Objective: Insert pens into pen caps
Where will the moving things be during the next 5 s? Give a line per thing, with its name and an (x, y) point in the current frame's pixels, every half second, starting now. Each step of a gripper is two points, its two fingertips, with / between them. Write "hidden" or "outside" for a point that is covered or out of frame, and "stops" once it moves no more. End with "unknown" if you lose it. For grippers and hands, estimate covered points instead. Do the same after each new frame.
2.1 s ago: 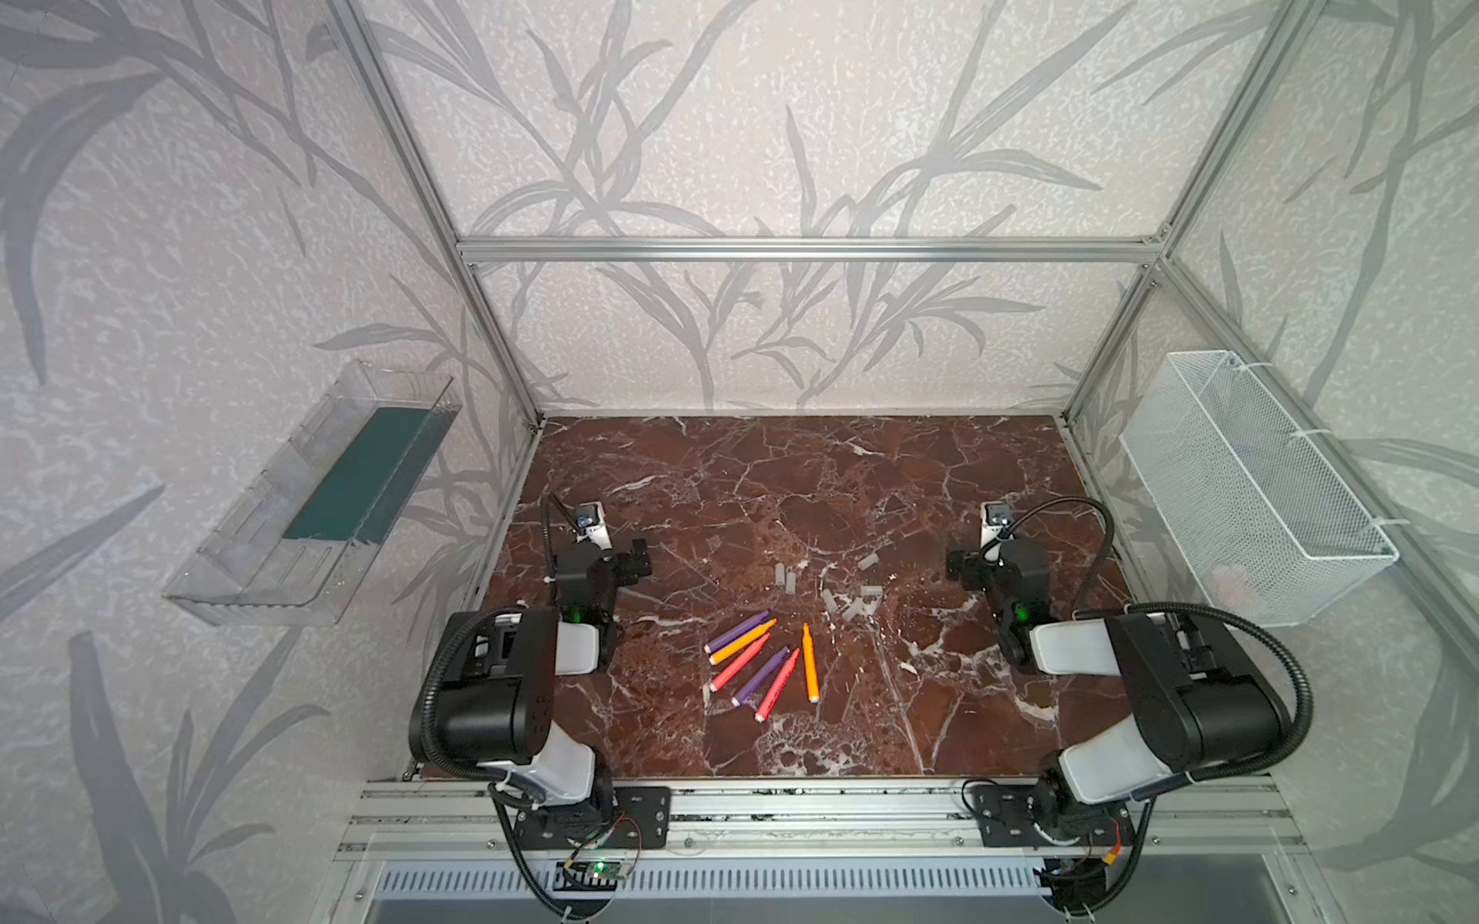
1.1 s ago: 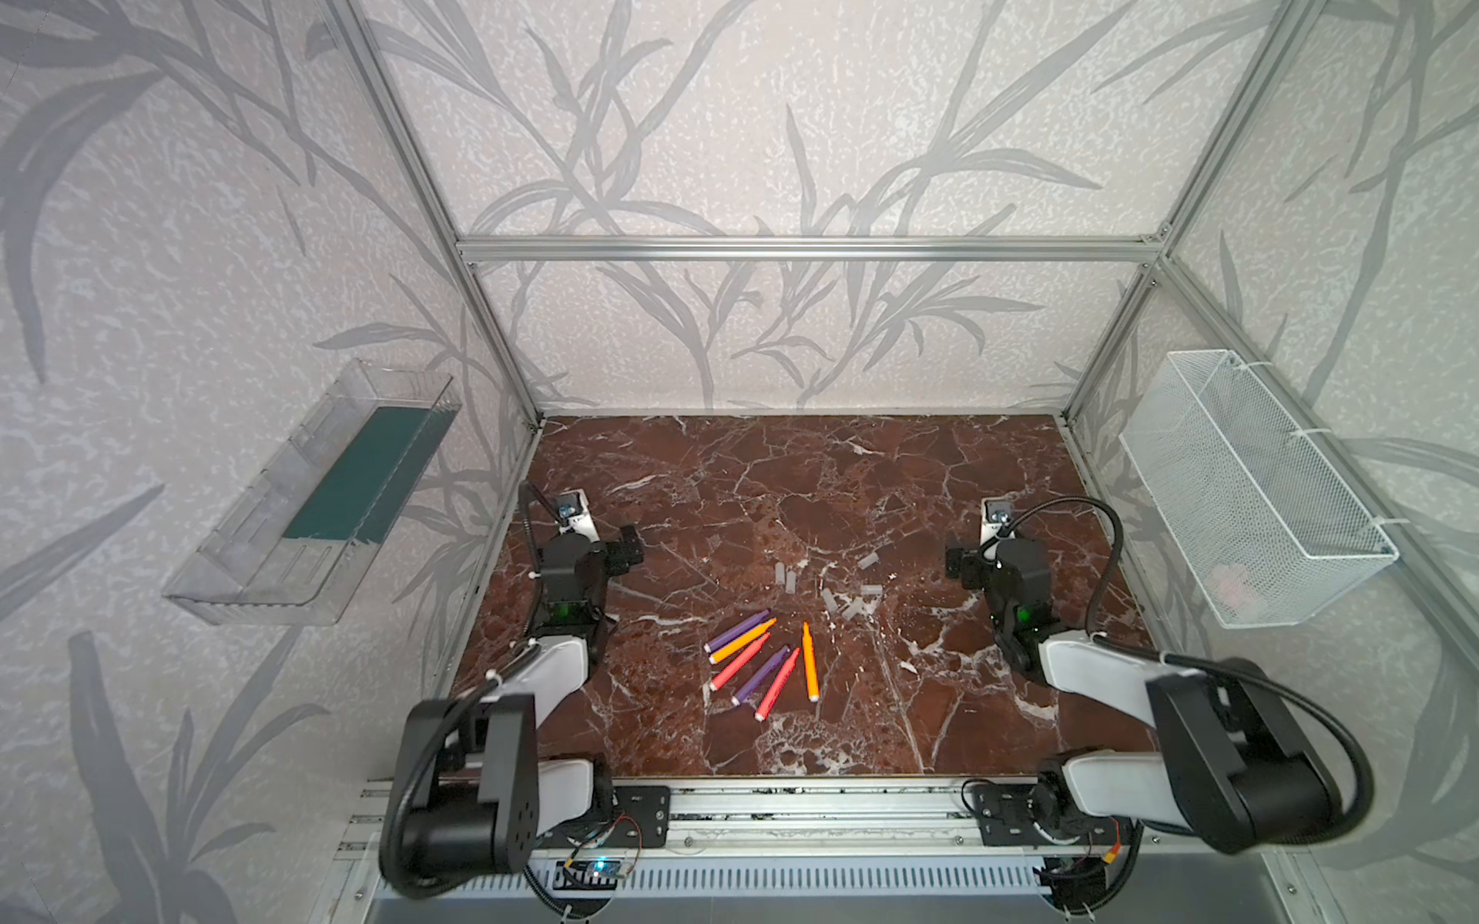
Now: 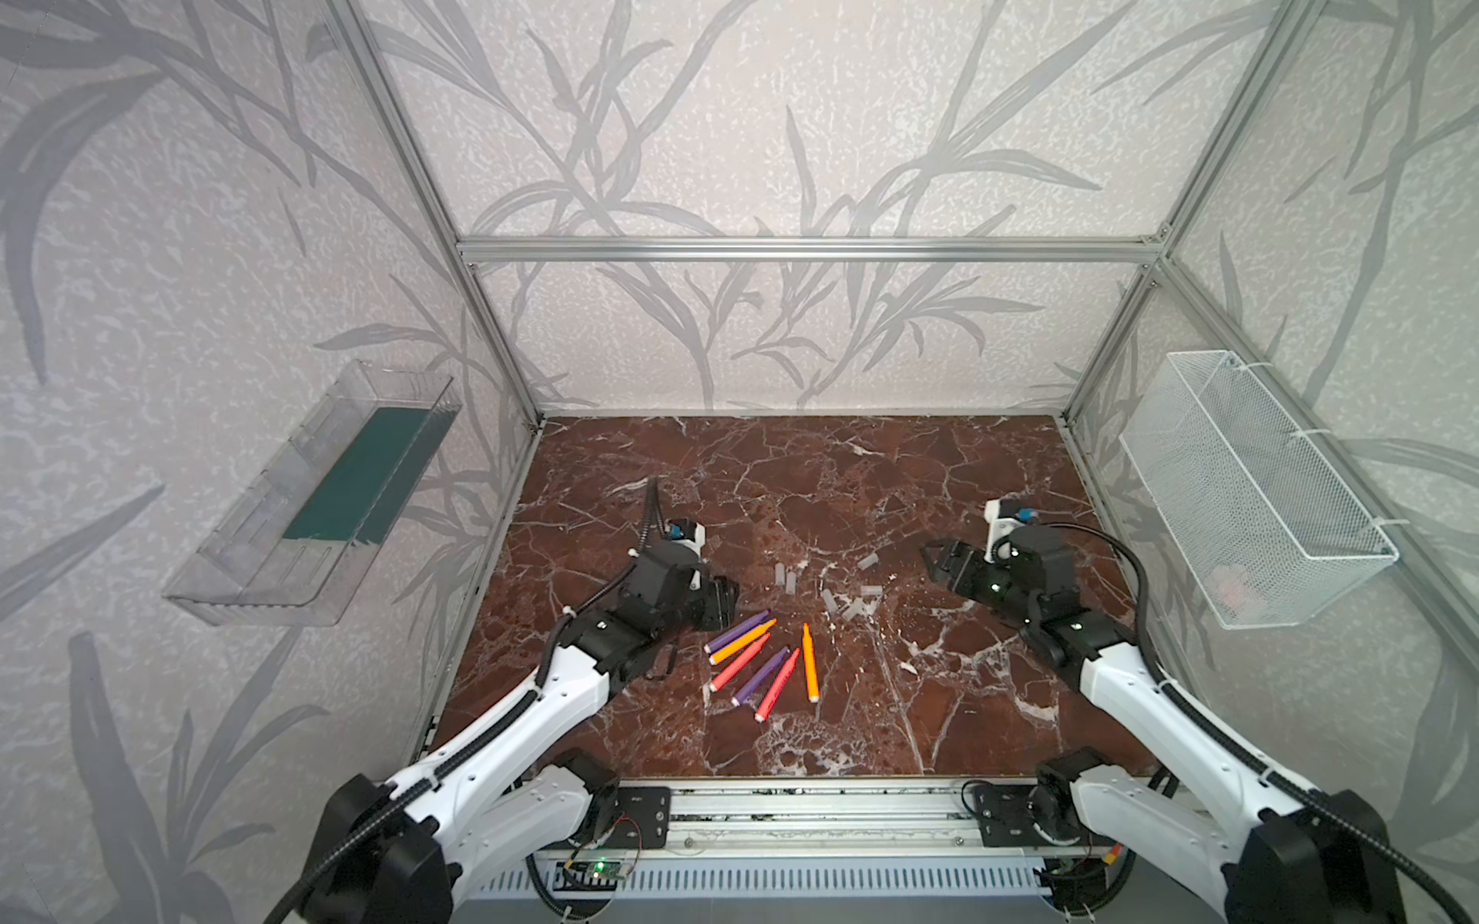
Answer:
purple pen: (735, 631) hidden hidden hidden hidden hidden hidden hidden (714, 626) (706, 619) (703, 615)
left gripper: (735, 584)/(730, 621) (744, 614)/(760, 633) (741, 620)/(756, 639) (739, 624)/(753, 642) (736, 627)/(751, 644) (733, 630)/(749, 646) (729, 636)/(743, 647) (721, 636)/(734, 643) (711, 630)/(723, 637) (701, 631)/(712, 638) (698, 636)/(708, 643)
right gripper: (924, 545)/(931, 580) (880, 536)/(887, 571) (883, 538)/(889, 573) (887, 542)/(891, 577) (900, 552)/(904, 588) (913, 562)/(917, 598) (924, 569)/(929, 608) (921, 578)/(929, 617) (872, 574)/(877, 612) (819, 573)/(830, 601) (782, 583)/(805, 593)

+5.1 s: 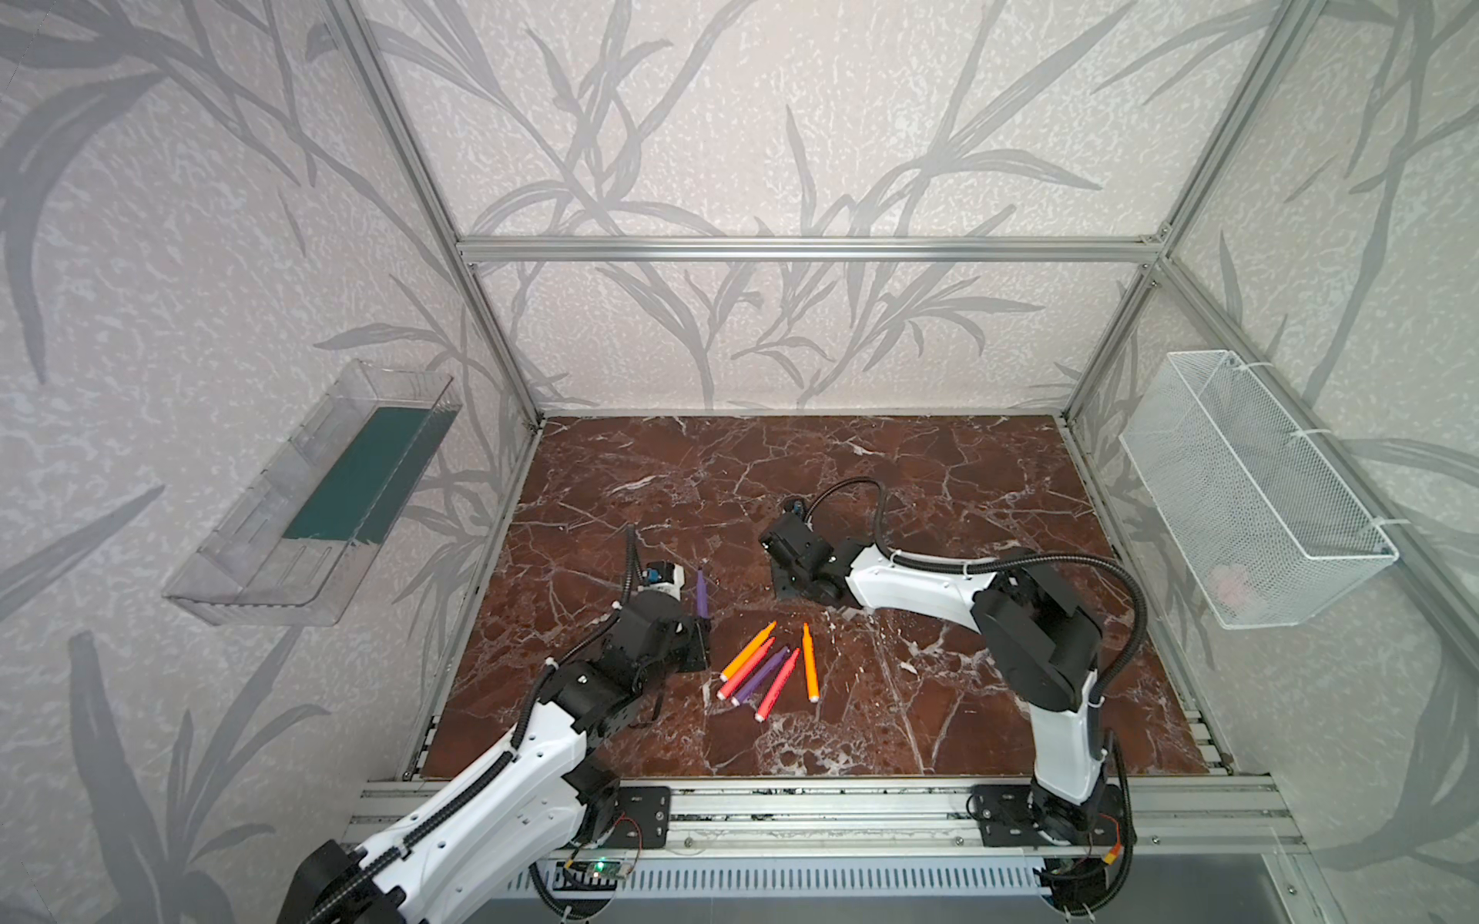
purple pen: (703, 614) (703, 614) (703, 614) (708, 615) (735, 617) (750, 618) (766, 620) stops
left gripper: (698, 638)/(707, 644) (698, 638)/(707, 644) (698, 638)/(707, 644) (703, 637)/(712, 644) (730, 633)/(737, 644) (745, 634)/(752, 646) (760, 636)/(766, 648) stops
right gripper: (774, 584)/(800, 591) (777, 589)/(797, 593) (781, 590)/(794, 593) (786, 596)/(796, 602) (809, 596)/(813, 608) (802, 585)/(806, 597) (795, 574)/(798, 586) (788, 564)/(790, 575) (784, 566)/(786, 578) (780, 570)/(782, 582) (776, 576)/(779, 587)

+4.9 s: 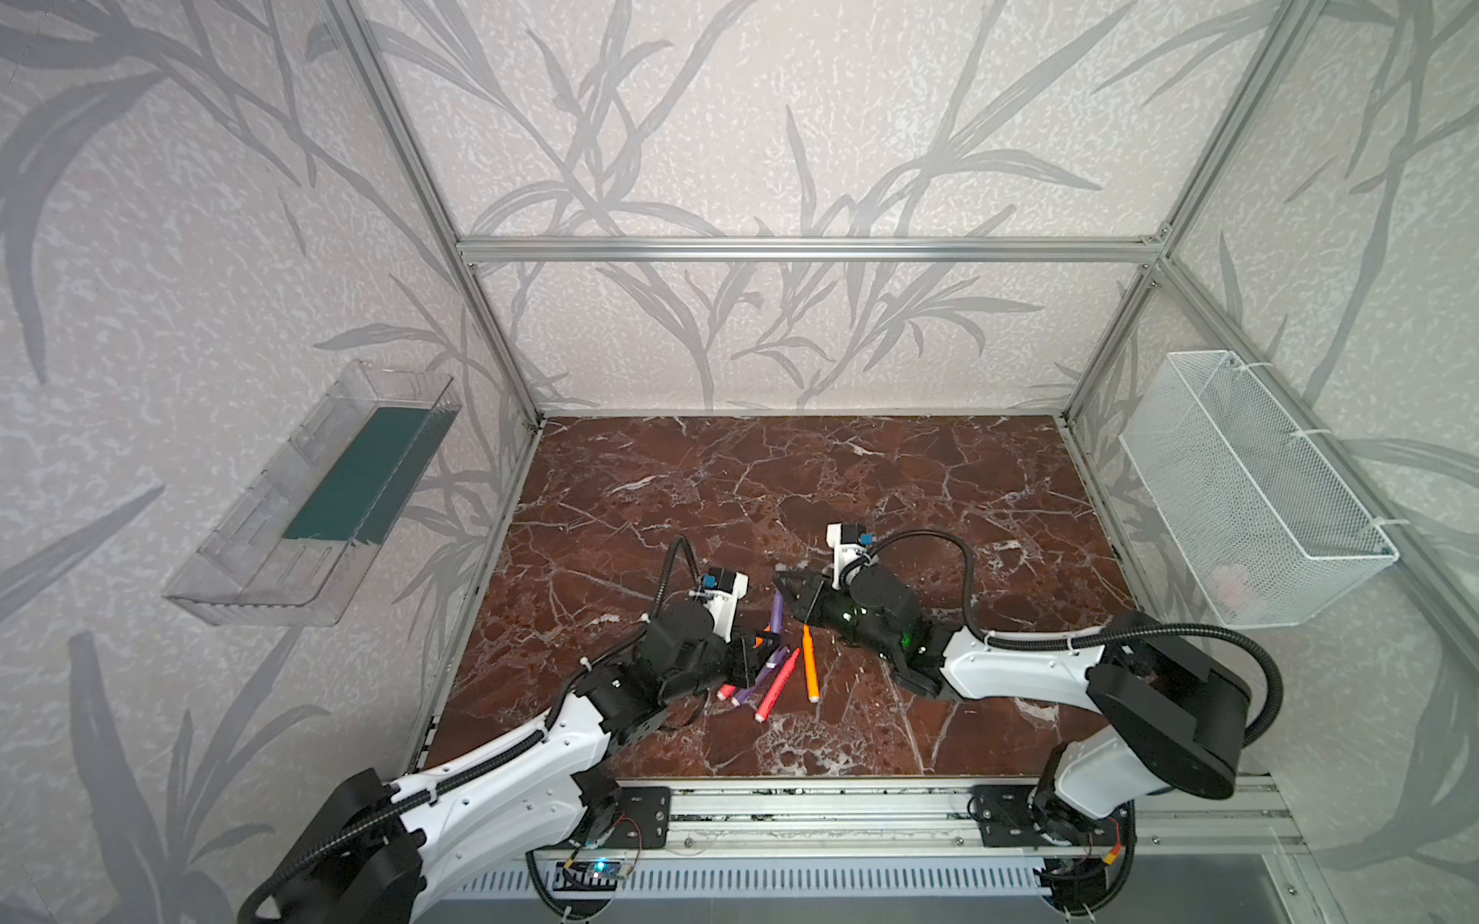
purple pen: (774, 626) (774, 626) (781, 620) (780, 617) (776, 612) (776, 590) (764, 562) (727, 551) hidden hidden hidden
clear pen cap: (779, 577) (779, 580) (787, 575) (786, 575) (781, 571) (779, 550) (767, 523) (740, 517) hidden hidden hidden
left gripper: (767, 642)/(774, 654) (767, 638)/(774, 649) (776, 625)/(783, 636) (776, 620)/(782, 632) (774, 616)/(779, 628) (774, 601)/(780, 613) (760, 581)/(766, 591) (717, 570)/(729, 576) (684, 566)/(698, 571) (671, 566)/(690, 571) (666, 563)/(691, 568)
right gripper: (776, 575)/(779, 587) (776, 577)/(779, 589) (785, 571)/(787, 583) (784, 572)/(786, 584) (781, 571)/(781, 582) (783, 570)/(783, 594) (811, 568)/(813, 607) (887, 568)/(893, 611) (906, 606)/(915, 648) (904, 626)/(914, 668) (904, 630)/(915, 672)

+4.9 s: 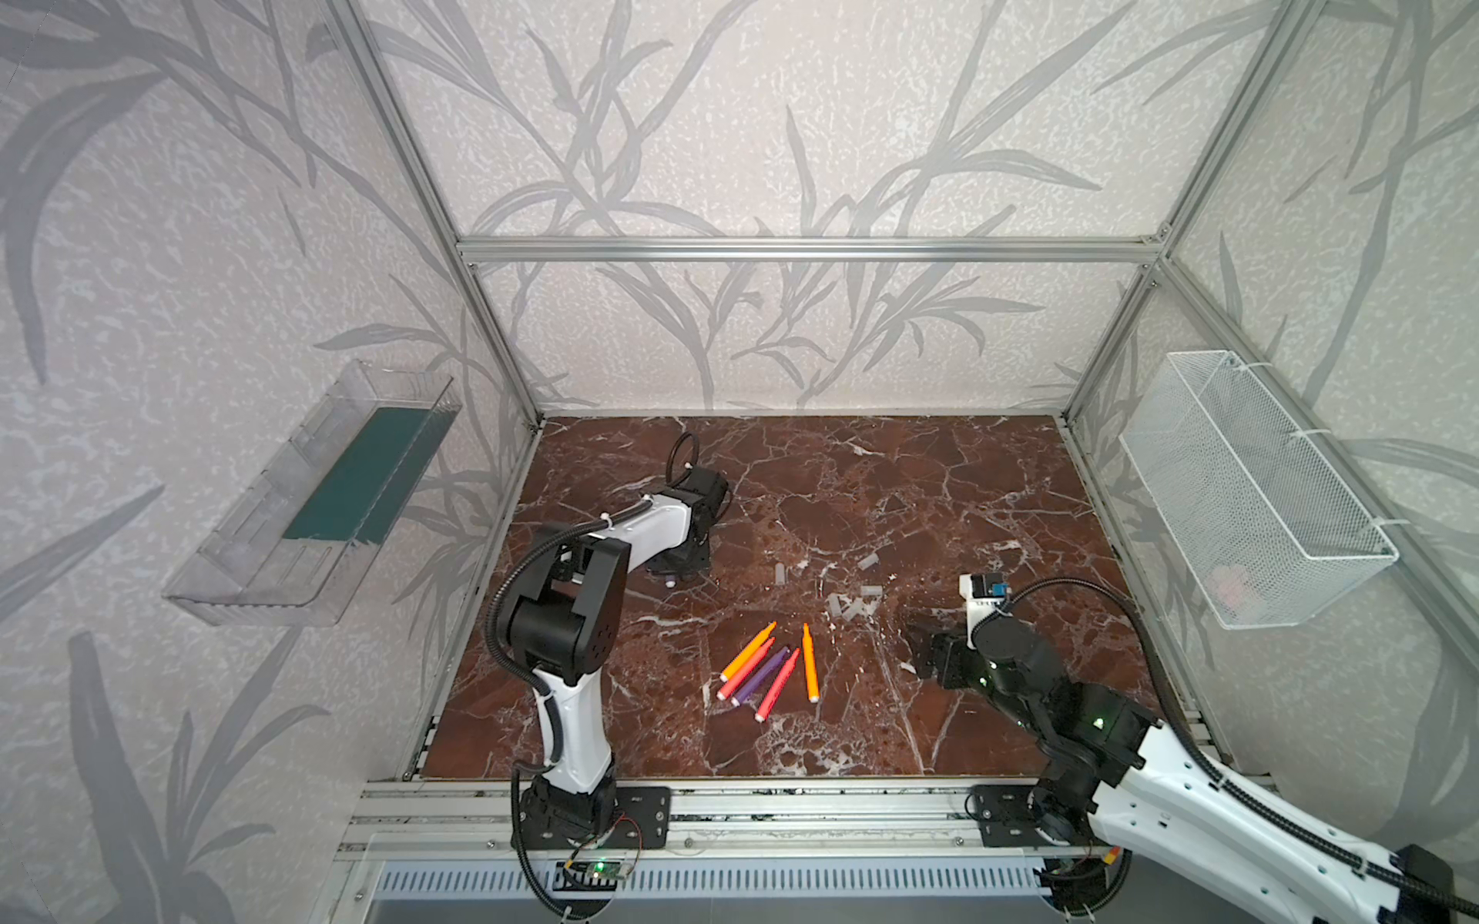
left gripper: (666, 566)/(689, 571) (670, 559)/(700, 567) (731, 597)/(722, 647) (734, 612)/(735, 651) (737, 626)/(748, 655) (740, 640)/(760, 658) stops
right gripper: (904, 631)/(915, 672) (903, 627)/(914, 669) (888, 613)/(897, 657) (867, 596)/(876, 638) (845, 579)/(854, 619) (825, 564)/(834, 601) stops

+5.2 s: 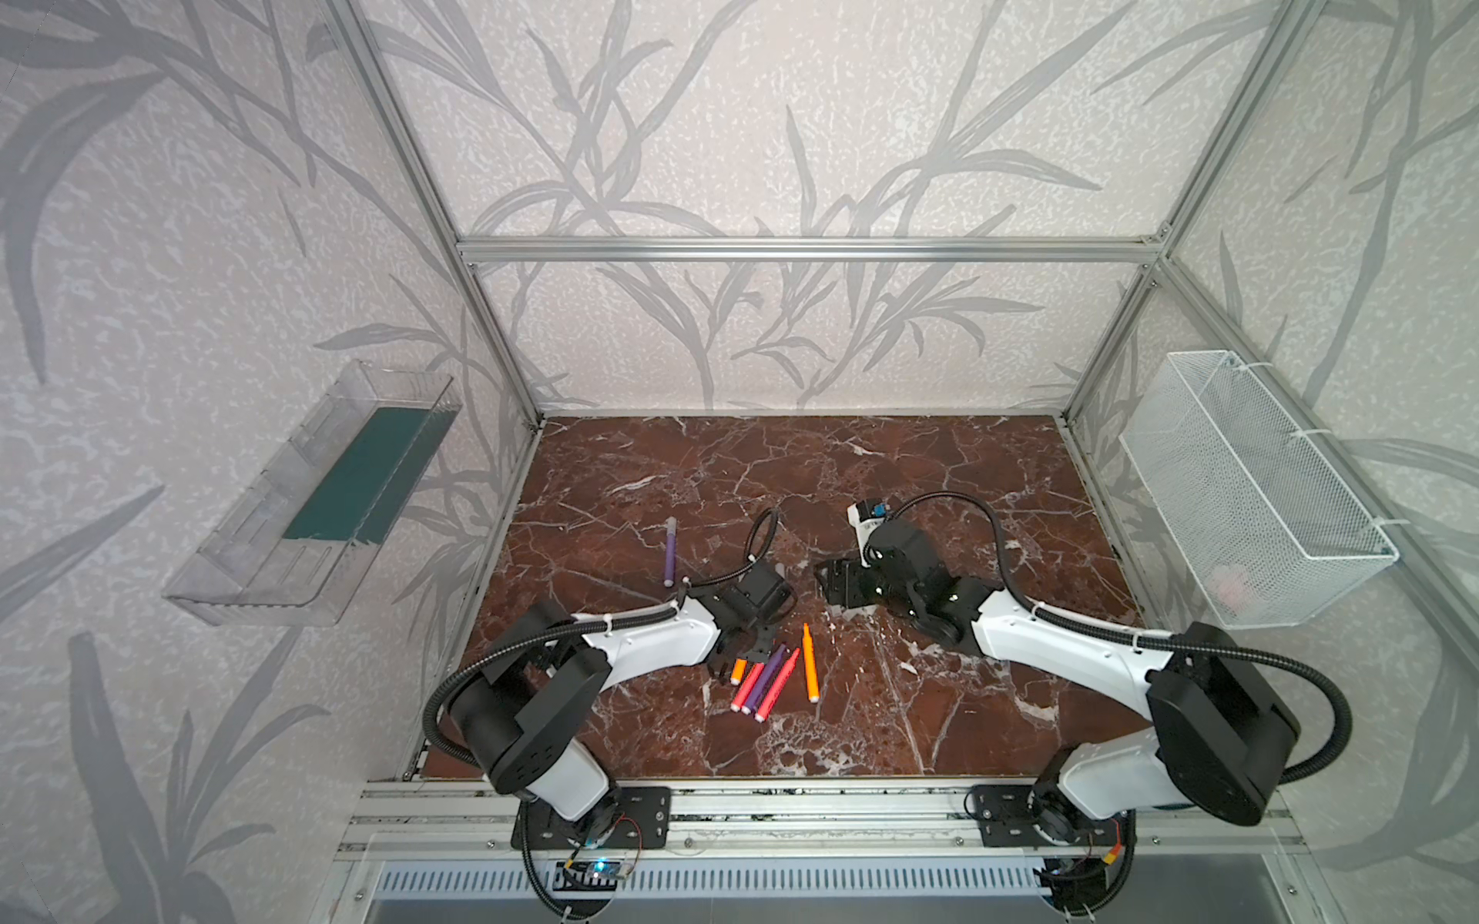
orange pen: (746, 651) (746, 651) (744, 651) (738, 648) (712, 642) (714, 635) (714, 635) (716, 635) (737, 633) (800, 577) (835, 595)
clear pen cap: (779, 573) (779, 573) (779, 573) (779, 573) hidden hidden hidden hidden hidden hidden (941, 530)
left gripper: (739, 649)/(760, 656) (739, 649)/(755, 656) (737, 651)/(753, 656) (732, 648)/(748, 652) (707, 638)/(721, 642) (707, 640)/(719, 647) (707, 640)/(719, 647) (709, 638)/(721, 644) (733, 628)/(742, 638) (800, 569)/(802, 583) (836, 586)/(835, 600)
right gripper: (813, 566)/(825, 603) (813, 568)/(825, 605) (811, 566)/(822, 603) (805, 563)/(816, 600) (772, 561)/(779, 594) (763, 575)/(783, 587) (770, 580)/(781, 584) (770, 575)/(781, 580) (806, 566)/(813, 575) (895, 531)/(898, 543) (939, 528)/(941, 540)

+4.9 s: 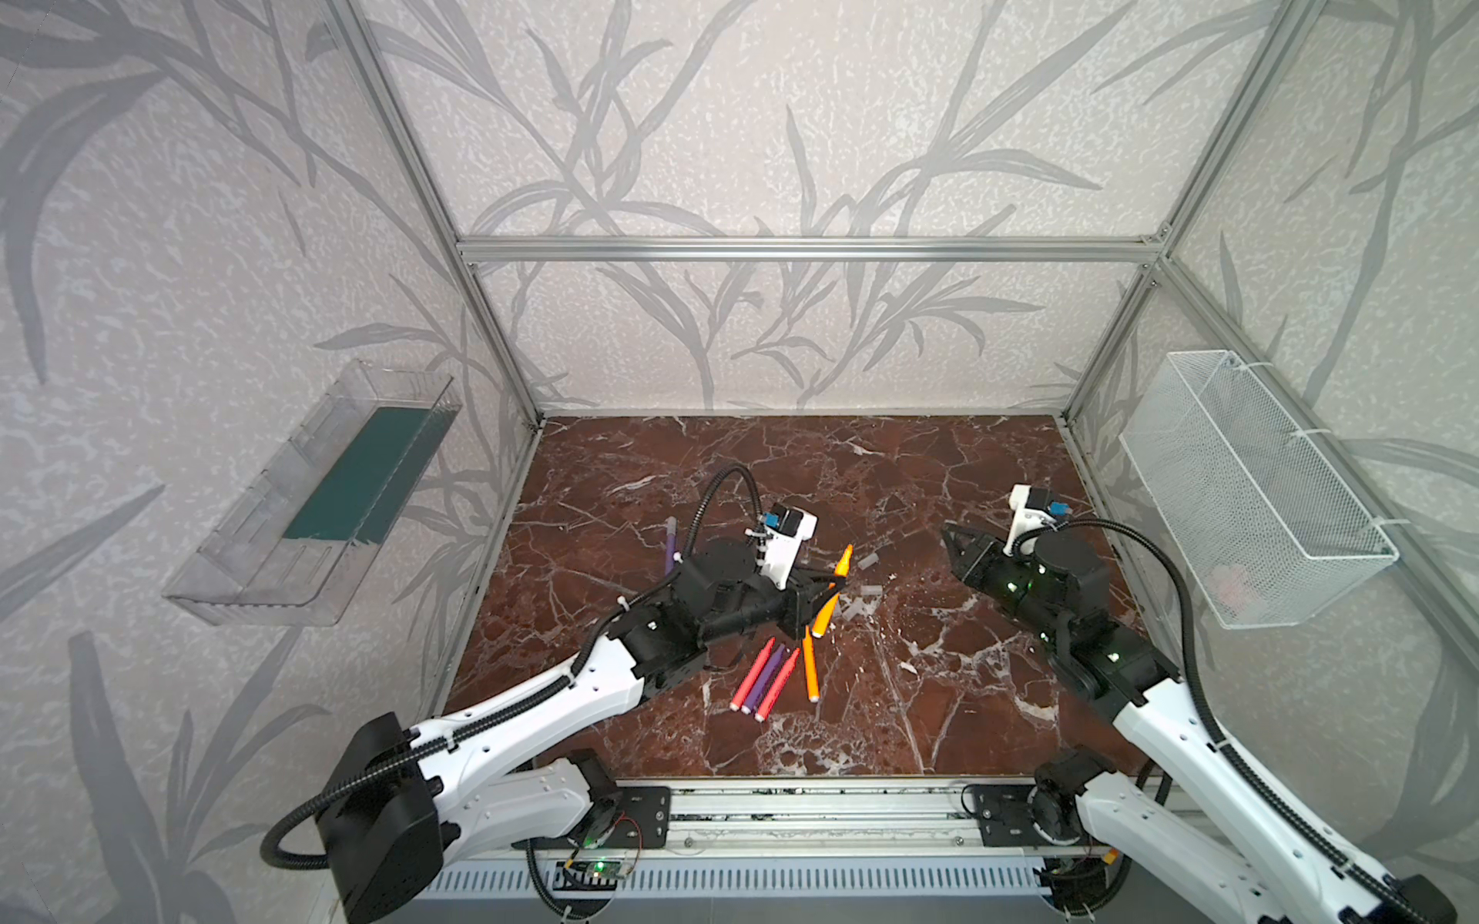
orange pen: (832, 591) (848, 608) (852, 621) (847, 614) (841, 605) (839, 601) (841, 600) (841, 596) (839, 592) stops
clear pen cap: (947, 534) (917, 517) (900, 504) (888, 518) (876, 534) (870, 536) (862, 536) (860, 538) (855, 537) stops
left gripper: (832, 582)/(832, 596) (850, 601)/(846, 614) (857, 609)/(852, 623) (851, 603)/(846, 617) (843, 596)/(839, 610) (841, 594)/(837, 608) (843, 593)/(839, 607) (843, 589)/(839, 603) (841, 582)/(838, 596) (838, 575)/(837, 589) (837, 571)/(837, 584)
right gripper: (945, 531)/(947, 543) (915, 515)/(917, 527) (900, 502)/(900, 514) (888, 517)/(887, 528) (876, 534)/(873, 545) (870, 536)/(868, 547) (862, 534)/(859, 545) (860, 536)/(857, 547) (855, 535)/(853, 547) stops

